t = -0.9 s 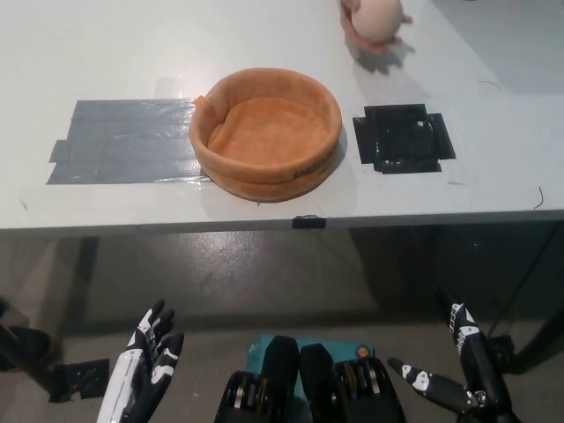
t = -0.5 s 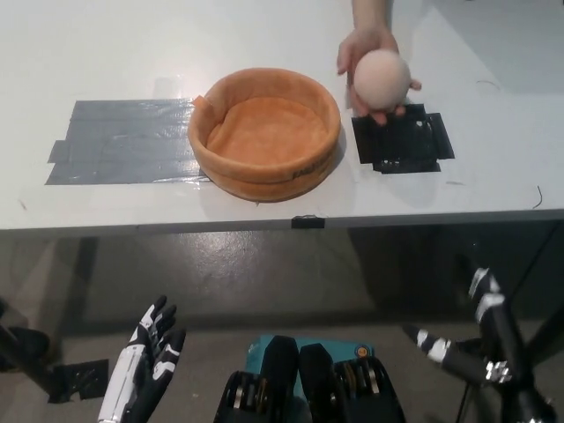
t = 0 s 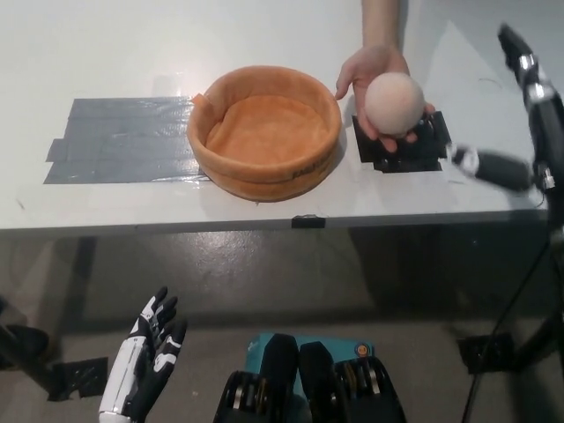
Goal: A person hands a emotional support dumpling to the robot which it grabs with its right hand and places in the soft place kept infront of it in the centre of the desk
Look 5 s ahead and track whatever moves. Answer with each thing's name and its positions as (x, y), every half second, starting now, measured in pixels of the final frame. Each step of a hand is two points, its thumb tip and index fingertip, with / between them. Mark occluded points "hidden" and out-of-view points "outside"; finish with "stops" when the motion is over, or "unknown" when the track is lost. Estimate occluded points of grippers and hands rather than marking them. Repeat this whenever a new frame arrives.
pale pink plush dumpling: (394, 103) (406, 105) (407, 109) (406, 113) (408, 122) (411, 113) (409, 108) (403, 82) (315, 24) (269, 77) (272, 129)
left white and black robot hand: (184, 322)/(165, 288) (182, 323)/(165, 288) (181, 319)/(164, 285) (181, 317)/(164, 282) (180, 313)/(163, 278) (176, 310)/(160, 276) (175, 310)/(159, 277) (175, 310)/(159, 277) (171, 307)/(159, 274) (170, 302)/(162, 270) (176, 292)/(167, 259)
right black robot hand: (440, 149)/(502, 26) (387, 74)/(418, 0) (378, 112)/(398, 36) (372, 132)/(384, 67) (375, 122)/(382, 100) (381, 98)/(401, 64) (392, 74)/(417, 61) (399, 41)/(410, 41) (307, 7)/(321, 7) (248, 51)/(248, 26) (238, 101)/(257, 40)
human hand: (338, 97)/(374, 137) (346, 96)/(385, 136) (348, 96)/(381, 140) (346, 93)/(373, 145) (342, 91)/(369, 144) (341, 92)/(369, 136) (333, 64)/(360, 104) outside outside outside outside

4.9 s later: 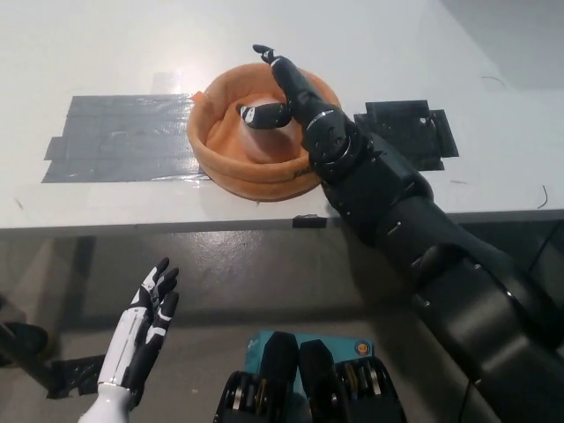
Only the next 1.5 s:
left white and black robot hand: (175, 293)/(167, 259) (180, 290)/(170, 257) (182, 286)/(172, 254) (183, 275)/(174, 245)
right black robot hand: (238, 108)/(254, 48) (236, 73)/(268, 8) (278, 101)/(309, 1) (356, 217)/(392, 117)

